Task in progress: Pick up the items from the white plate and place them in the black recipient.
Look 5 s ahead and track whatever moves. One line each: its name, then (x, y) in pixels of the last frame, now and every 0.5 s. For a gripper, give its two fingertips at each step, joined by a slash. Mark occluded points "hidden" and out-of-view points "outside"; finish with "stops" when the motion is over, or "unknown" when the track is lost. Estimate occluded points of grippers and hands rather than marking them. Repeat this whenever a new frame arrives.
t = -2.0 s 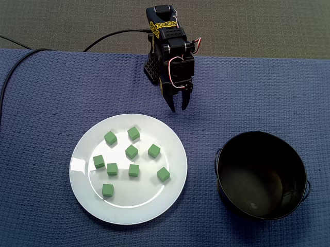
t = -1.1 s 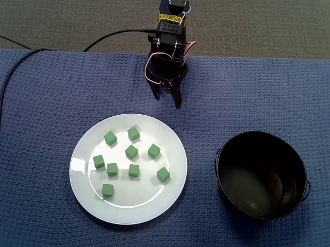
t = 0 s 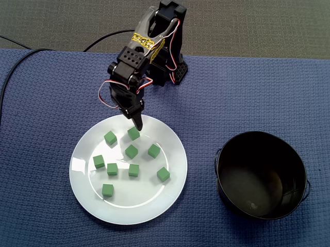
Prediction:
green cube: (134, 133) (134, 133) (134, 133) (133, 133) (147, 129) (192, 149) (237, 169) (246, 184) (245, 187) stops
gripper: (126, 114)/(132, 125) (125, 123)/(131, 134) (127, 129)/(132, 137) (130, 127)/(130, 129) (146, 126)/(147, 128) (229, 151)/(231, 151) (241, 174)/(242, 174) (238, 165)/(261, 173) (169, 134)/(187, 146) (148, 138)/(163, 150) (146, 145)/(161, 156)

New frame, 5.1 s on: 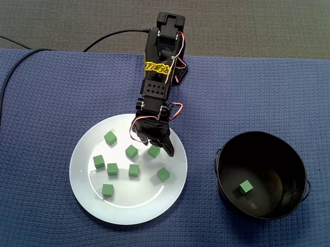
green cube: (154, 151) (175, 147) (196, 144) (218, 146) (242, 172) (267, 197) stops
gripper: (146, 146)/(161, 158) (146, 149)/(153, 155) (147, 149)/(148, 150) (235, 150)/(237, 150) (258, 175)/(261, 176) (211, 162)/(235, 174) (155, 164)/(166, 186) (154, 164)/(164, 186) (153, 167)/(162, 184) (153, 169)/(154, 170) (179, 156)/(180, 157)

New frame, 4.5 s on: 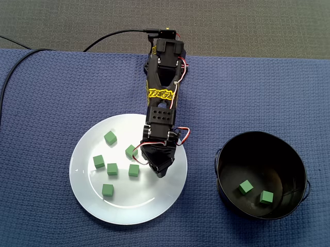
green cube: hidden hidden (266, 180) (267, 177) (269, 172) (270, 167) stops
green cube: (131, 151) (131, 151) (131, 151) (131, 151) (131, 151) (131, 151) (131, 151) (131, 152) (133, 149) (143, 144) (194, 140)
gripper: (153, 169)/(154, 170) (179, 156)/(180, 157) (263, 178)/(265, 179) (253, 164)/(273, 183) (158, 138)/(138, 153) (145, 127)/(122, 140) (142, 137)/(119, 151) (142, 140)/(130, 147) (141, 142)/(139, 144) (135, 138)/(134, 139) (201, 137)/(202, 137)

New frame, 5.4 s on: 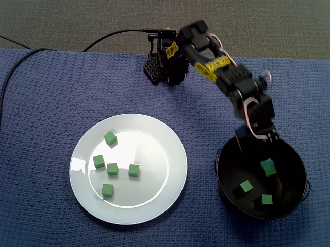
green cube: (268, 166) (262, 169) (257, 172) (253, 175) stops
green cube: (110, 138) (110, 138) (110, 138) (110, 138) (110, 138) (110, 138) (131, 141) (186, 147) (241, 153) (267, 163) (276, 195)
gripper: (266, 173)/(268, 173) (261, 169)/(278, 164) (165, 126)/(181, 124) (110, 140)/(128, 137) (95, 143)/(113, 139) (97, 146)/(111, 144) (99, 147)/(100, 147) (113, 156)/(115, 157) (221, 148)/(222, 149) (265, 160)/(266, 161) (234, 156)/(246, 169)

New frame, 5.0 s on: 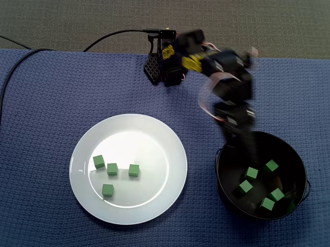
green cube: (134, 170) (134, 170) (134, 170) (134, 170) hidden hidden hidden (274, 141) (275, 160) (277, 184) (277, 189)
gripper: (234, 156)/(246, 169) (143, 158)/(132, 175) (129, 148)/(118, 172) (133, 150)/(127, 176) (135, 156)/(132, 173) (134, 159)/(134, 161) (122, 166)/(122, 167) (245, 141)/(246, 141) (272, 164)/(274, 165) (221, 154)/(241, 163) (103, 142)/(95, 160)

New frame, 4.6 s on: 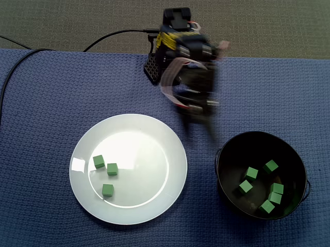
green cube: (112, 169) (112, 169) (112, 169) (112, 169) (112, 167) hidden hidden (235, 111) (273, 159) (268, 182) (268, 182)
gripper: (183, 147)/(196, 159) (102, 144)/(94, 163) (112, 149)/(108, 167) (114, 154)/(110, 171) (114, 156)/(112, 166) (111, 156)/(111, 157) (129, 152)/(129, 154) (232, 114)/(233, 114) (263, 157)/(265, 158) (234, 151)/(255, 161) (95, 130)/(100, 146)

